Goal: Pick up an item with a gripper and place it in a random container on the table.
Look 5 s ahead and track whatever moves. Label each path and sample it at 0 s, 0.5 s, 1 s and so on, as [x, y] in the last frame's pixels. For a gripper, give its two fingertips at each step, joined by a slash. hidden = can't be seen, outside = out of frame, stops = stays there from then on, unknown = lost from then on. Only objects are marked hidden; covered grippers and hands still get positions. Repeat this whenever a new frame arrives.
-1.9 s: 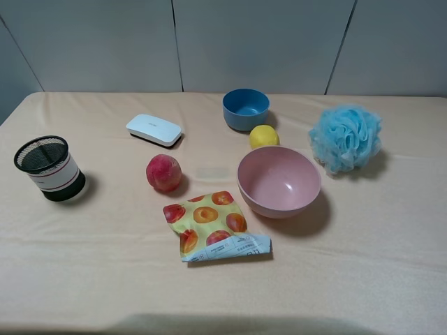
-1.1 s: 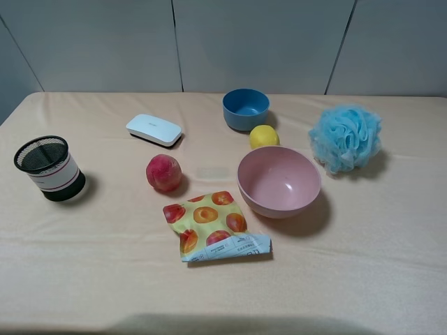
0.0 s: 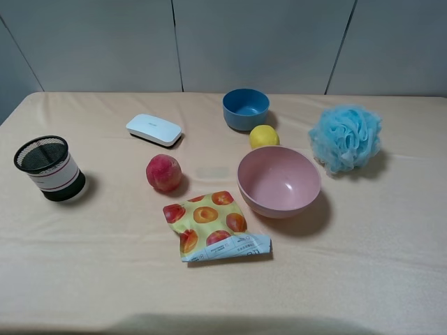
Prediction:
blue mesh bath sponge: [346, 139] [346, 139] [346, 139] [346, 139] [345, 139] [343, 142] [341, 144] [340, 147] [342, 145] [348, 129] [341, 101]
black robot gripper: outside [445, 59]/[446, 60] [411, 66]/[446, 66] [372, 90]/[417, 90] [341, 116]/[390, 114] [329, 132]/[373, 130] [326, 137]/[364, 135] [324, 140]/[356, 138] [325, 138]/[358, 136] [331, 119]/[365, 118] [323, 91]/[359, 89]

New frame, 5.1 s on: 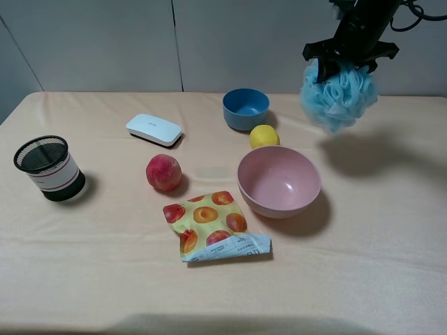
blue mesh bath sponge: [339, 94] [324, 97] [294, 105] [287, 133] [289, 167] [286, 179] [282, 179] [281, 176] stops
black robot gripper: [321, 84]/[357, 81] [303, 85]/[342, 80] [273, 93]/[310, 85] [265, 121]/[302, 110] [268, 157]/[303, 145] [263, 172]/[303, 158] [255, 176]/[305, 158] [251, 167]/[303, 148] [256, 157]/[307, 139] [266, 150]/[318, 133] [278, 145]/[334, 129]

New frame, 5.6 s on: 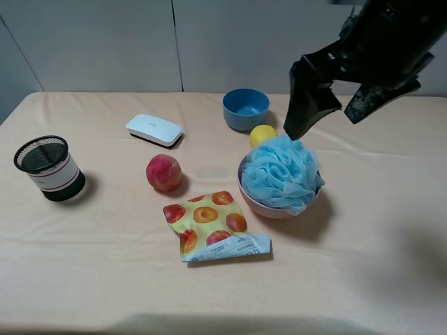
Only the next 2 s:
black robot gripper: [293, 139]/[353, 123] [362, 177]/[428, 147] [446, 188]/[446, 158] outside outside

